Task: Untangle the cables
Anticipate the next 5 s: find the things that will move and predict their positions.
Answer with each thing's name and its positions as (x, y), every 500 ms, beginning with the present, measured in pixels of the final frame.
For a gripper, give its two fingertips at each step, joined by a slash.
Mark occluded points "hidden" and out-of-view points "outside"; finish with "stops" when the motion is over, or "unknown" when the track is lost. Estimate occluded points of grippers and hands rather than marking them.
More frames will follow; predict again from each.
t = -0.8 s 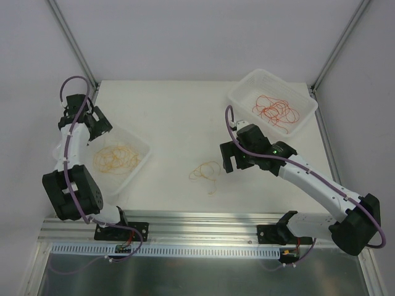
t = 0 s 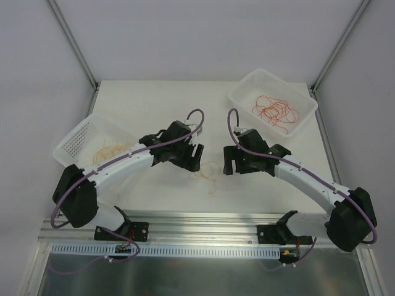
thin yellow cable: (206, 174) (206, 174) (207, 173) (207, 169) (207, 167) (207, 140) (181, 129) (140, 144) (102, 158) (100, 161) (100, 161)
robot's left gripper: (186, 163)/(199, 168) (190, 168)/(198, 173) (196, 170)/(198, 173) (196, 173)/(196, 173) (191, 164)/(192, 165) (186, 132)/(187, 132) (169, 95)/(170, 95) (104, 94)/(105, 94) (86, 145)/(87, 144) (84, 157)/(105, 143) (97, 143)/(122, 136)
robot's right gripper: (224, 172)/(242, 169) (222, 175)/(239, 173) (219, 176)/(235, 175) (213, 181)/(225, 181) (228, 176)/(228, 176) (235, 165)/(236, 165) (232, 167)/(246, 164) (246, 165)/(267, 163) (245, 165)/(267, 163) (248, 163)/(270, 161) (273, 145)/(300, 147)

